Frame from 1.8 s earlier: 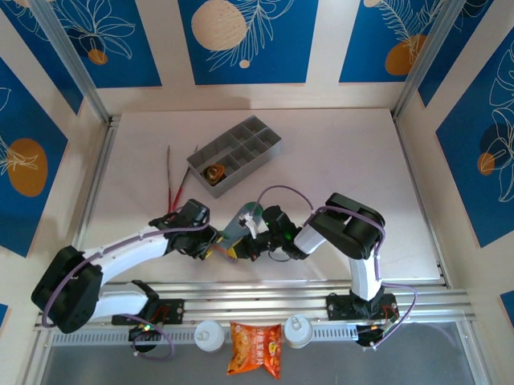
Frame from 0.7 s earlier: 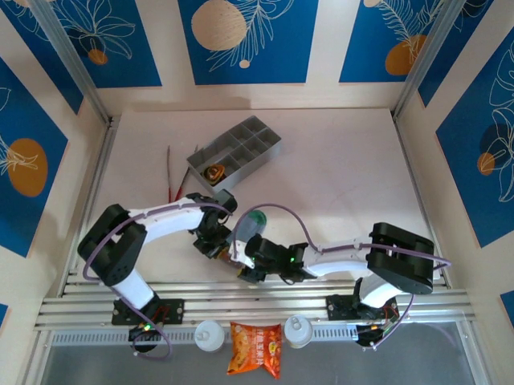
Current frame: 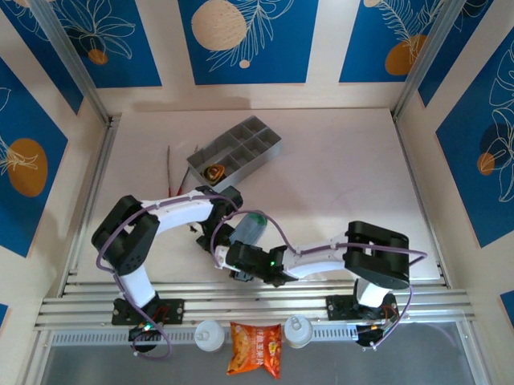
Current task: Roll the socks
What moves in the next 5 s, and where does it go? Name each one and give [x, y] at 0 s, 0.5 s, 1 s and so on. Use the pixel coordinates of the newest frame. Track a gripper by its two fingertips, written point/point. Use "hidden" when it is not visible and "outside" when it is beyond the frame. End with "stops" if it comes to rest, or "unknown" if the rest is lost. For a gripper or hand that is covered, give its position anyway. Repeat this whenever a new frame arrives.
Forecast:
robot's left gripper: [220, 255]/[222, 254] [219, 256]/[223, 252] [214, 247]/[228, 224] [211, 246]/[223, 233] [210, 248]/[224, 235] [211, 248]/[221, 238] [218, 248]/[220, 246] [217, 249]/[220, 247] [223, 251]/[226, 249] stops
robot's right gripper: [234, 265]/[238, 250] [237, 259]/[238, 258] [236, 259]/[237, 258] [231, 258]/[232, 257] [230, 258]/[231, 257] [230, 257]/[231, 256] [227, 257]/[228, 256] [236, 253]/[243, 238] [241, 263]/[245, 242] [237, 256]/[239, 249] [237, 257]/[237, 256]

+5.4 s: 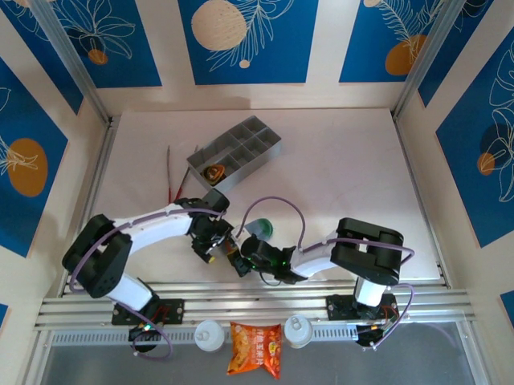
blue-grey socks with green toes: [248, 238] [243, 241] [243, 242] [243, 243] [243, 245] [243, 245] [241, 245] [221, 238] [230, 235] [246, 234] [252, 232]
robot's left gripper: [214, 256]/[230, 238] [208, 242]/[220, 231] [206, 247]/[220, 238] [210, 242]/[224, 233] [223, 242]/[232, 239] [222, 244]/[238, 239] [226, 245]/[226, 245] [203, 243]/[205, 241] [208, 255]/[210, 252] [232, 249]/[234, 246] [236, 248]/[238, 245]
robot's right gripper: [233, 255]/[234, 255] [230, 256]/[231, 255] [230, 255]/[230, 255] [229, 256]/[230, 256] [229, 256]/[230, 256] [229, 256]/[230, 256] [229, 256]/[229, 256] [219, 256]/[225, 245] [243, 263]/[248, 248] [247, 263]/[253, 248] [248, 252]/[257, 237]

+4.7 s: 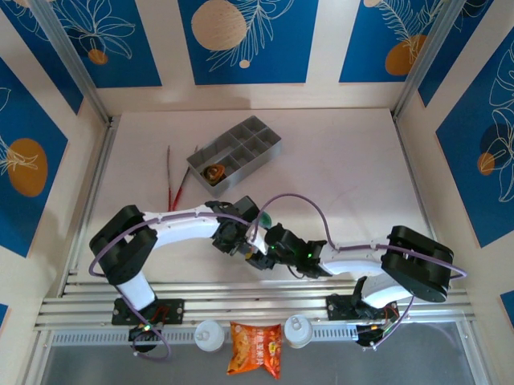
blue-grey socks with green toes: [252, 233] [252, 232] [253, 231] [256, 235] [251, 238] [247, 241] [249, 244] [251, 248] [243, 244] [234, 242] [224, 231]
robot's left gripper: [236, 247]/[238, 245] [236, 248]/[238, 245] [235, 246]/[237, 243] [233, 249]/[240, 239] [213, 241]/[230, 226] [215, 244]/[229, 233] [224, 245]/[237, 236] [229, 249]/[240, 243] [231, 242]/[233, 241] [215, 246]/[217, 244] [196, 239]/[197, 236]
robot's right gripper: [249, 254]/[257, 238] [245, 252]/[253, 237] [247, 247]/[248, 247] [248, 251]/[249, 250] [243, 253]/[244, 253] [241, 255]/[242, 254] [240, 256]/[241, 256] [239, 258]/[240, 257] [229, 256]/[233, 253] [239, 266]/[247, 250] [254, 259]/[265, 245]

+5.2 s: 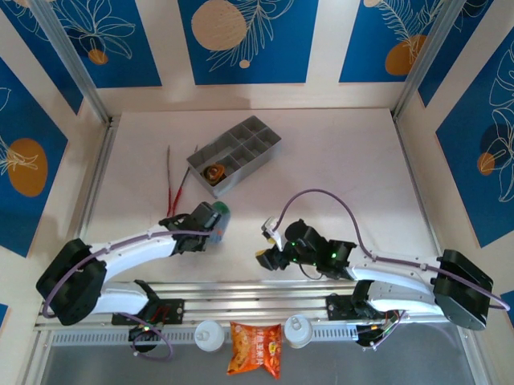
blue-grey socks with green toes: [218, 223] [238, 229] [244, 227] [245, 228] [245, 228] [245, 228] [244, 228] [244, 228] [245, 231] [247, 232] [249, 234]
robot's left gripper: [201, 233]/[202, 230] [225, 238]/[226, 235] [228, 239]/[230, 236] [228, 240]/[229, 237] [230, 241]/[231, 239] [228, 241]/[229, 238] [220, 254]/[229, 230] [206, 244]/[217, 229] [218, 234]/[230, 223] [223, 234]/[235, 224] [234, 239]/[242, 233]
robot's right gripper: [258, 254]/[268, 241] [255, 263]/[260, 245] [243, 253]/[246, 235] [241, 248]/[245, 231] [240, 249]/[245, 233] [243, 242]/[243, 242] stops

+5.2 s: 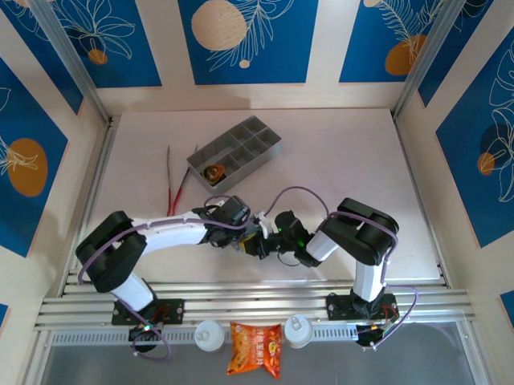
blue-grey socks with green toes: [250, 234] [256, 236] [260, 238] [261, 239] [260, 240] [259, 239] [258, 237] [259, 234] [254, 232] [244, 235] [242, 242]
robot's left gripper: [236, 238]/[239, 235] [241, 241]/[246, 239] [246, 246]/[250, 244] [246, 249]/[249, 246] [246, 249]/[249, 246] [245, 247]/[249, 245] [226, 247]/[247, 231] [232, 239]/[247, 226] [250, 235]/[252, 234] [229, 246]/[231, 244] [230, 249]/[231, 248]
robot's right gripper: [242, 245]/[243, 244] [250, 254]/[258, 243] [269, 242]/[278, 240] [265, 247]/[275, 254] [254, 247]/[262, 254] [256, 251]/[256, 251] [260, 251]/[260, 251] [259, 244]/[259, 244] [259, 244]/[260, 244] [243, 245]/[248, 247] [250, 245]/[259, 248]

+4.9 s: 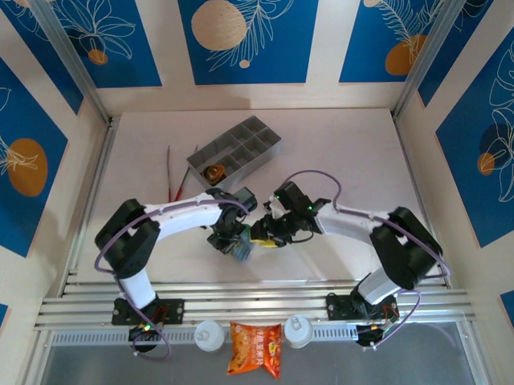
blue-grey socks with green toes: [242, 242] [241, 242] [240, 242] [239, 241] [237, 236] [239, 235] [242, 235] [245, 235] [247, 235] stops
robot's left gripper: [230, 250]/[231, 248] [230, 247]/[232, 246] [230, 247]/[232, 245] [229, 246]/[232, 243] [219, 232]/[235, 215] [223, 243]/[234, 229] [234, 242]/[236, 240] [236, 243]/[238, 241] stops
robot's right gripper: [251, 240]/[261, 244] [243, 250]/[253, 254] [239, 249]/[248, 253] [245, 250]/[245, 250] [246, 246]/[246, 246] [245, 243]/[245, 243] [245, 242]/[245, 243] [254, 243]/[264, 249] [249, 240]/[257, 246] [245, 240]/[252, 246] [247, 240]/[249, 242]

